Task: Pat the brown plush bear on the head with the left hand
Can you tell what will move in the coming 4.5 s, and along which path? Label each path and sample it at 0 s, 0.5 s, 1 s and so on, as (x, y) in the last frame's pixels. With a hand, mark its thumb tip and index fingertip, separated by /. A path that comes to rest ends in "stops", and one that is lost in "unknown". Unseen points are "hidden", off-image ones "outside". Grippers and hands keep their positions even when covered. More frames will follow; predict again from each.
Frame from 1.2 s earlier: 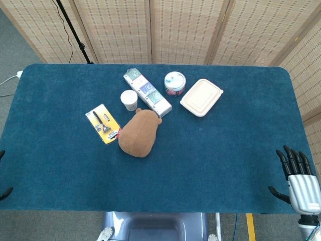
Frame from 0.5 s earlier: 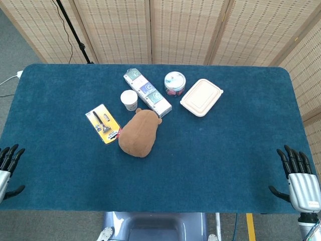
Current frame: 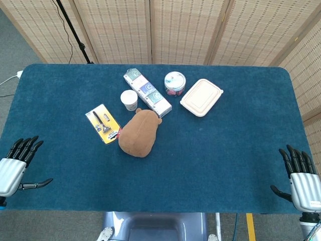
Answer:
left robot hand: (53, 179)/(43, 141) (93, 167)/(90, 128) (131, 155)/(132, 118) (144, 150)/(146, 116) (152, 147)/(153, 114) (156, 147)/(157, 115) (159, 148)/(160, 117) (158, 146)/(160, 113) (141, 144)/(141, 108) (93, 147)/(88, 110)
right robot hand: (271, 186)/(279, 149) (272, 185)/(280, 149) (273, 184)/(283, 147) (275, 183)/(285, 146) (276, 182)/(288, 146) (280, 181)/(293, 144) (282, 180)/(295, 143) (281, 180)/(294, 143) (278, 181)/(291, 145) (276, 183)/(287, 146)

